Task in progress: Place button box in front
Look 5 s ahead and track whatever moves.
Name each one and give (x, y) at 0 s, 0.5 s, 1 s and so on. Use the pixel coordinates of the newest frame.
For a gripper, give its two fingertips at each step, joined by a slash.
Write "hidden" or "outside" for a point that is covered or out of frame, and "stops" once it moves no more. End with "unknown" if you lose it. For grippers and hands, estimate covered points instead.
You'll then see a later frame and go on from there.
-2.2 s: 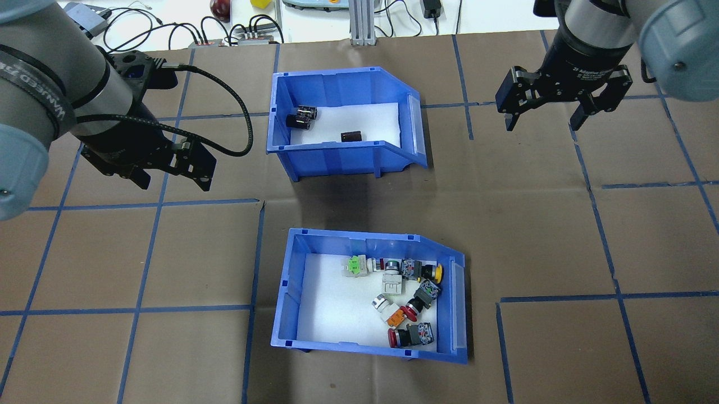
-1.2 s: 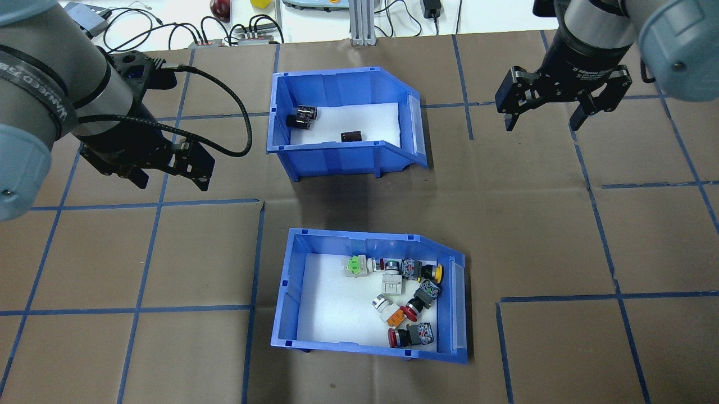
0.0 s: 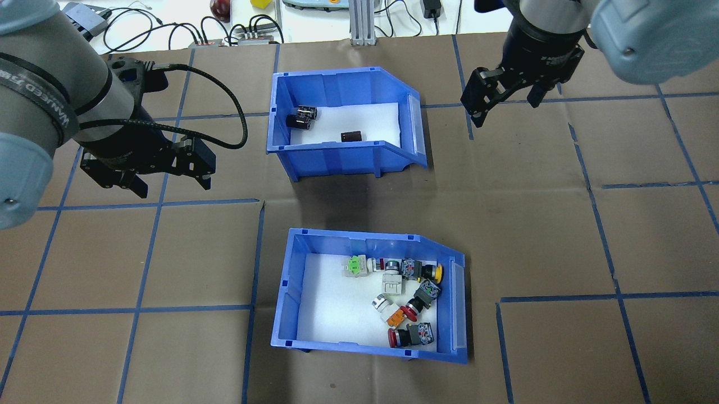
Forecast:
blue bin with push buttons: (370, 295) (370, 295) (370, 295) (370, 295) (370, 295) (370, 295) (370, 295) (370, 294) (371, 287) (339, 276) (301, 240)
blue bin with black capacitors: (346, 123) (346, 123) (346, 123) (346, 123) (346, 123) (346, 123) (354, 112) (374, 77) (440, 42) (531, 33) (584, 71)
robot's left gripper: (148, 192)/(206, 185) (158, 234)/(211, 202) (223, 308)/(254, 253) (301, 355)/(308, 294) (342, 373)/(338, 314) (355, 382)/(351, 325) (354, 381)/(351, 331) (361, 350)/(360, 346) (365, 342)/(365, 342) (347, 338)/(347, 338) (295, 298)/(295, 298)
robot's right gripper: (478, 123)/(530, 105) (401, 104)/(432, 69) (350, 113)/(365, 75) (327, 152)/(335, 116) (325, 165)/(330, 136) (329, 154)/(329, 150) (331, 141)/(331, 140) (356, 102)/(356, 101) (433, 61)/(433, 61) (529, 46)/(528, 46) (596, 92)/(596, 92)

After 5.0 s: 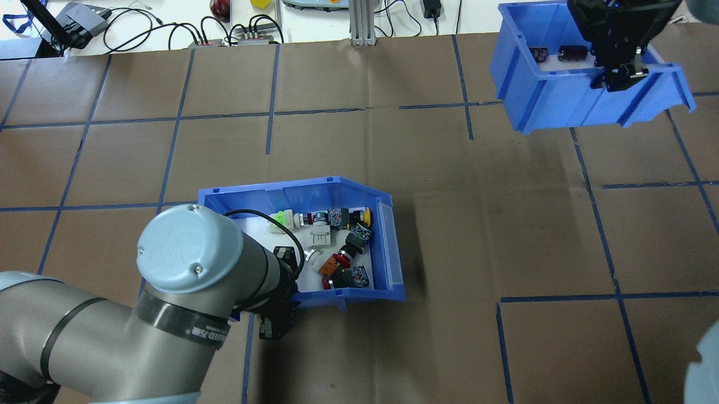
blue bin with push buttons: (300, 246) (311, 166) (340, 117) (369, 102) (371, 115) (365, 129) (363, 135) stops
blue bin with black capacitors: (584, 67) (587, 122) (582, 153) (580, 155) (580, 155) (580, 155) (580, 155) (579, 161) (561, 195) (526, 220) (482, 230)
robot's left gripper: (297, 303)/(297, 303) (297, 214)/(297, 213) (332, 152)/(332, 152) (359, 138)/(360, 133) (363, 150)/(365, 143) (356, 160)/(363, 128) (328, 156)/(340, 118) (213, 147)/(261, 122) (145, 131)/(205, 131) (145, 128)/(204, 134) (133, 131)/(197, 130)
robot's right gripper: (594, 88)/(593, 87) (597, 155)/(597, 154) (590, 190)/(590, 188) (588, 192)/(588, 190) (589, 192)/(588, 190) (589, 192)/(589, 190) (589, 192)/(589, 190) (588, 198)/(587, 196) (571, 233)/(571, 231) (521, 261)/(521, 258) (491, 277)/(490, 274)

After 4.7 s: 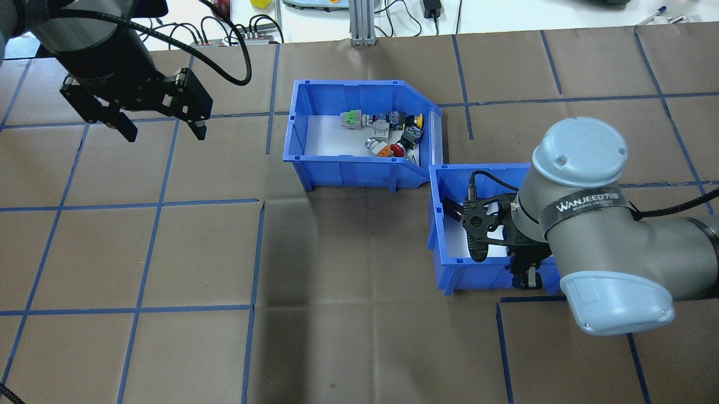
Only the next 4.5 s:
blue bin with black capacitors: (512, 228) (464, 231) (426, 236) (409, 243) (406, 246) stops
robot's right gripper: (510, 268)/(510, 265) (468, 278)/(467, 275) (409, 280)/(409, 277) (396, 290)/(396, 287) (399, 316)/(394, 265) (404, 314)/(402, 262) (429, 263)/(434, 211) (453, 197)/(487, 159) (489, 169)/(544, 157) (499, 154)/(560, 156)

